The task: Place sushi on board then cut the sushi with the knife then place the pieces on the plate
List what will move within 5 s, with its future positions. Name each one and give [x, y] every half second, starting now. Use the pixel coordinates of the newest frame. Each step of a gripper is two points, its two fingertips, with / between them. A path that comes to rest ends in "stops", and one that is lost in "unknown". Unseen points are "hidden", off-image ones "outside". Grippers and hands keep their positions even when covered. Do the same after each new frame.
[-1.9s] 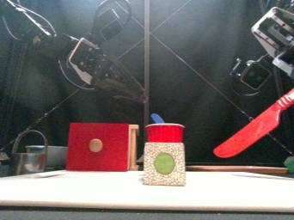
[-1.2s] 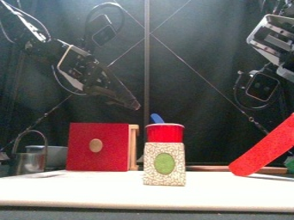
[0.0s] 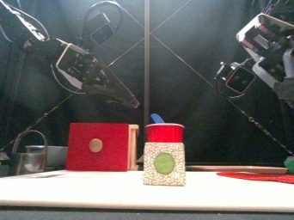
robot's left gripper: [129, 97]/[122, 91] [133, 94]/[127, 88] [120, 94]/[117, 87] [98, 87]/[97, 80] [93, 86]/[92, 79] [92, 87]/[92, 79] [92, 87]/[91, 80] [91, 89]/[90, 81] stops
robot's right gripper: [261, 97]/[286, 115] [218, 90]/[224, 107] [182, 103]/[182, 118] [160, 115]/[162, 129] [159, 123]/[160, 136] [165, 131]/[165, 139] [165, 132]/[166, 140] [163, 145]/[163, 150] [200, 123]/[202, 130] [209, 135]/[218, 139] [202, 146]/[215, 149]

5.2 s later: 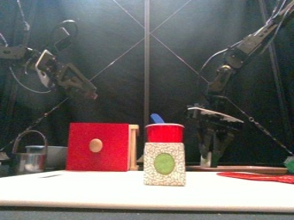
robot's left gripper: [89, 91]/[87, 85] [87, 94]/[84, 88] [88, 92]/[87, 85] [89, 93]/[88, 86] [88, 94]/[88, 86] [87, 95]/[88, 88] [86, 97]/[87, 89] [86, 98]/[87, 90] [86, 98]/[86, 90] [85, 99]/[85, 91] [84, 100]/[85, 92]
robot's right gripper: [199, 149]/[218, 154] [197, 140]/[215, 145] [195, 106]/[209, 117] [175, 99]/[178, 116] [158, 115]/[160, 128] [155, 121]/[157, 135] [155, 121]/[158, 136] [160, 124]/[161, 138] [160, 129]/[161, 141] [161, 140]/[162, 149] [174, 139]/[176, 144]

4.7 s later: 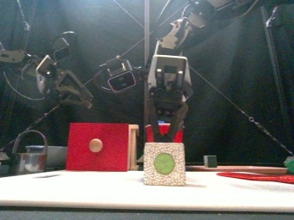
sushi piece with red dot: hidden hidden hidden [229, 152] [228, 159] stops
robot's left gripper: [84, 99]/[85, 91] [84, 100]/[85, 92] [84, 100]/[84, 92] [82, 102]/[83, 94] [80, 104]/[81, 97] [77, 108]/[77, 101] [77, 108]/[77, 102] [79, 105]/[80, 99] [86, 96]/[87, 89] [83, 100]/[85, 92] [82, 102]/[83, 94]
robot's right gripper: [160, 142]/[161, 148] [199, 131]/[201, 137] [235, 138]/[244, 141] [220, 144]/[231, 147] [220, 150]/[233, 153] [217, 150]/[235, 154] [211, 142]/[229, 146] [214, 113]/[230, 120] [195, 96]/[202, 110] [157, 113]/[158, 128] [152, 115]/[152, 131]

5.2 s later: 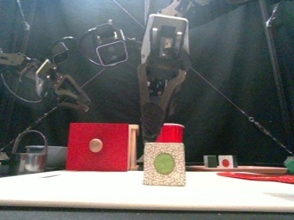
sushi piece with red dot: hidden hidden hidden [210, 134] [245, 142] [250, 153] [245, 161] stops
robot's right gripper: [151, 114]/[151, 130] [162, 128]/[160, 140] [165, 143]/[164, 150] [204, 124]/[207, 129] [245, 136]/[253, 137] [237, 149]/[247, 150] [232, 152]/[245, 154] [230, 150]/[247, 151] [230, 120]/[247, 125] [192, 93]/[201, 111] [169, 102]/[170, 121]

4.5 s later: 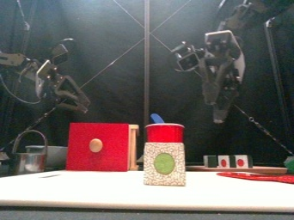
sushi piece with green dot: [164, 164] [164, 164] [164, 164] [164, 164] [188, 157] [235, 138] [265, 146] [259, 156] [261, 162] stops
robot's left gripper: [81, 103]/[83, 95] [80, 104]/[83, 96] [80, 104]/[83, 95] [80, 104]/[83, 95] [80, 104]/[83, 95] [80, 104]/[83, 96] [80, 103]/[83, 96] [81, 103]/[83, 96] [81, 103]/[83, 95] [85, 98]/[87, 90] [90, 91]/[93, 82]
robot's right gripper: [192, 93]/[201, 111] [169, 102]/[170, 121] [160, 110]/[161, 131] [164, 136]/[164, 149] [189, 127]/[190, 134] [241, 129]/[246, 132] [257, 140]/[265, 140] [248, 151]/[261, 152] [241, 138]/[256, 140] [205, 93]/[210, 104] [173, 74]/[172, 86]

